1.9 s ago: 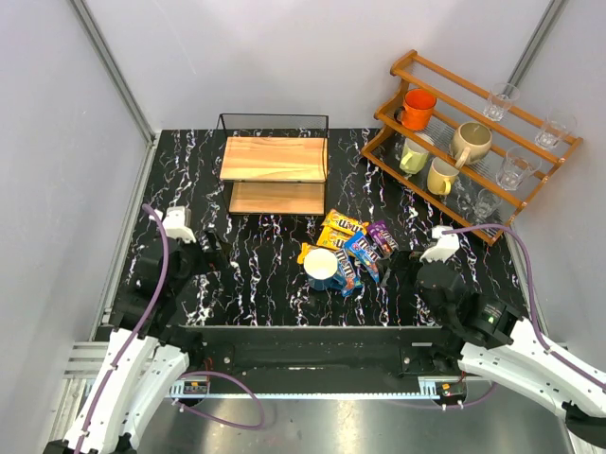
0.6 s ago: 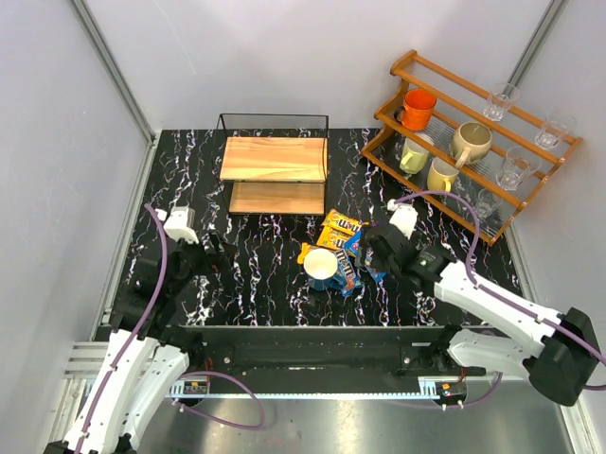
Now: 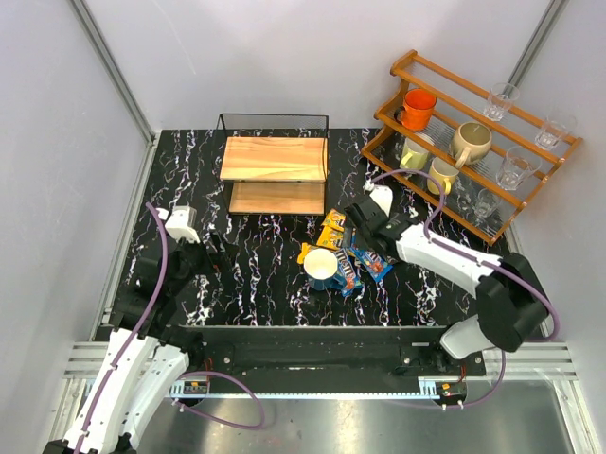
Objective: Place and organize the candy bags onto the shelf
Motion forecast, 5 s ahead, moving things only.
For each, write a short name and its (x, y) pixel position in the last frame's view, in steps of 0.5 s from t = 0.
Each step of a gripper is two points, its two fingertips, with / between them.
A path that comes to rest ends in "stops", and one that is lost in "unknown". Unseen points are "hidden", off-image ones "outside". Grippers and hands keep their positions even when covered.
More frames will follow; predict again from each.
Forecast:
blue M&M's bag: (367, 259) (367, 259) (366, 251) (352, 232) (311, 197) (270, 162) stops
robot's left gripper: (207, 246)/(237, 246) (208, 246)/(238, 246) (208, 246)/(238, 246) (208, 246)/(238, 246) (208, 246)/(238, 246) (197, 246)/(228, 243) (193, 246)/(225, 243) (193, 246)/(225, 243) (195, 246)/(226, 243) stops
robot's right gripper: (350, 239)/(378, 242) (351, 236)/(373, 238) (362, 235)/(363, 235) (363, 203)/(363, 203) (304, 130)/(304, 130) (264, 132)/(264, 132) (267, 136)/(268, 136) (258, 119)/(285, 126) (341, 175)/(364, 178) (348, 274)/(367, 274) (344, 279)/(357, 279)

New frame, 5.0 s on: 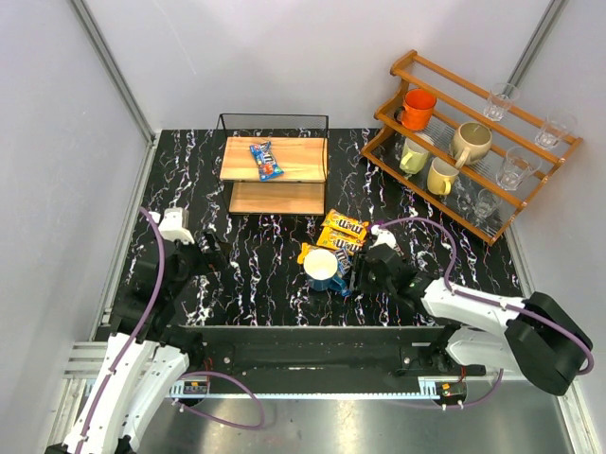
blue M&M's bag: (346, 271) (343, 271) (339, 230) (335, 188) (306, 167) (286, 156) stops
robot's right gripper: (344, 279)/(357, 279) (345, 277)/(362, 277) (352, 272)/(356, 272) (347, 201)/(352, 201) (281, 153)/(286, 152) (289, 159)/(313, 156) (386, 191)/(410, 197) (375, 233)/(402, 234) (380, 233)/(405, 234) (372, 235)/(395, 237) (367, 232)/(388, 239)

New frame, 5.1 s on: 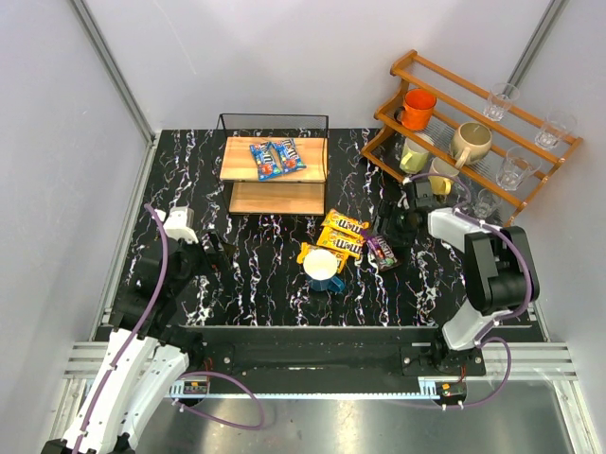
purple M&M's bag: (380, 250) (383, 243) (388, 235) (392, 226) (368, 192) (336, 169) (304, 145) (317, 152) (318, 153) stops
robot's right gripper: (367, 235)/(388, 244) (374, 252)/(390, 261) (380, 262)/(384, 263) (390, 245)/(390, 245) (370, 170)/(370, 170) (319, 139)/(319, 139) (311, 139)/(315, 138) (314, 137)/(326, 134) (296, 126)/(308, 123) (301, 151)/(313, 148) (330, 126)/(337, 125)

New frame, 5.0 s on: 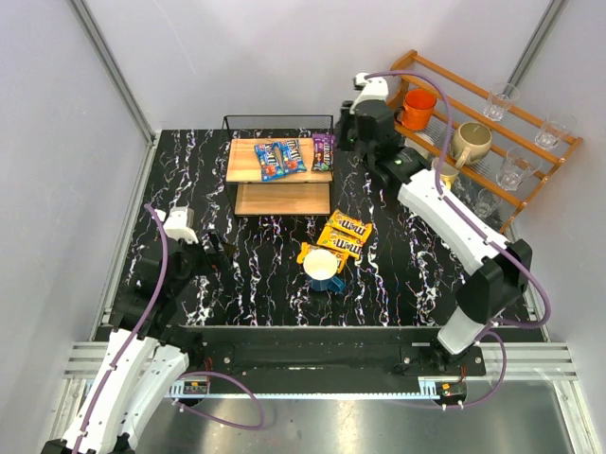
purple M&M's bag: (323, 152) (323, 152) (323, 152) (322, 152) (321, 152) (314, 153) stops
robot's right gripper: (338, 126)/(342, 126) (343, 150)/(343, 150) (332, 155)/(332, 155) (331, 150)/(331, 150) (329, 153)/(329, 153) (321, 154)/(321, 154) (316, 154)/(316, 154) (322, 152)/(322, 152) (356, 140)/(356, 140) (305, 118)/(305, 118) (313, 139)/(313, 139)

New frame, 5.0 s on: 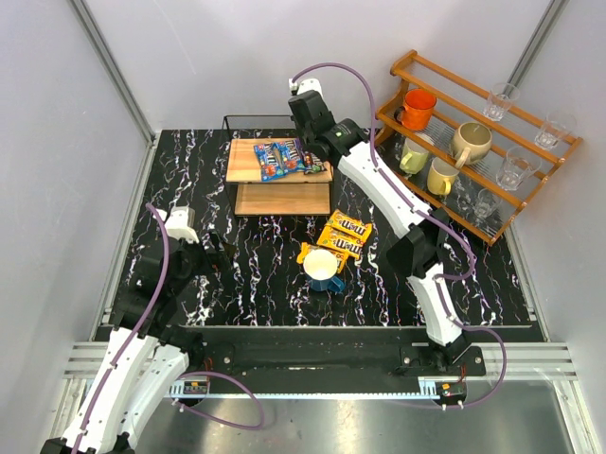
robot's right gripper: (312, 139)/(312, 139) (316, 148)/(316, 148) (318, 157)/(318, 157) (315, 159)/(315, 159) (314, 162)/(314, 162) (310, 163)/(310, 163) (309, 162)/(309, 162) (337, 149)/(342, 149) (357, 237)/(383, 238) (333, 253)/(350, 252) (335, 252)/(352, 251)

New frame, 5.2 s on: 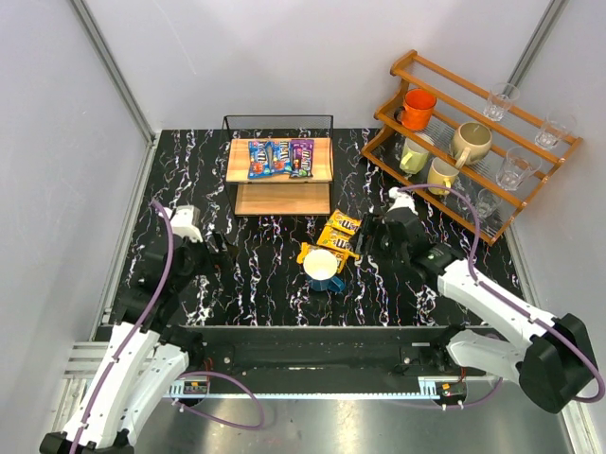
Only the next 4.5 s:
yellow M&M's bag: (340, 242) (340, 242) (341, 238) (343, 216) (331, 214) (288, 223) hidden hidden (268, 184) (266, 180)
robot's left gripper: (207, 249)/(237, 248) (209, 249)/(239, 249) (209, 249)/(239, 249) (209, 249)/(239, 249) (209, 248)/(239, 249) (205, 247)/(235, 246) (193, 246)/(225, 242) (187, 248)/(219, 241) (181, 248)/(214, 241) (174, 250)/(207, 240)
robot's right gripper: (350, 242)/(372, 244) (359, 248)/(375, 253) (355, 245)/(355, 245) (363, 213)/(363, 213) (347, 219)/(347, 219) (305, 228)/(305, 228) (281, 206)/(281, 206) (283, 193)/(283, 193) (271, 191)/(271, 191) (268, 190)/(268, 190)

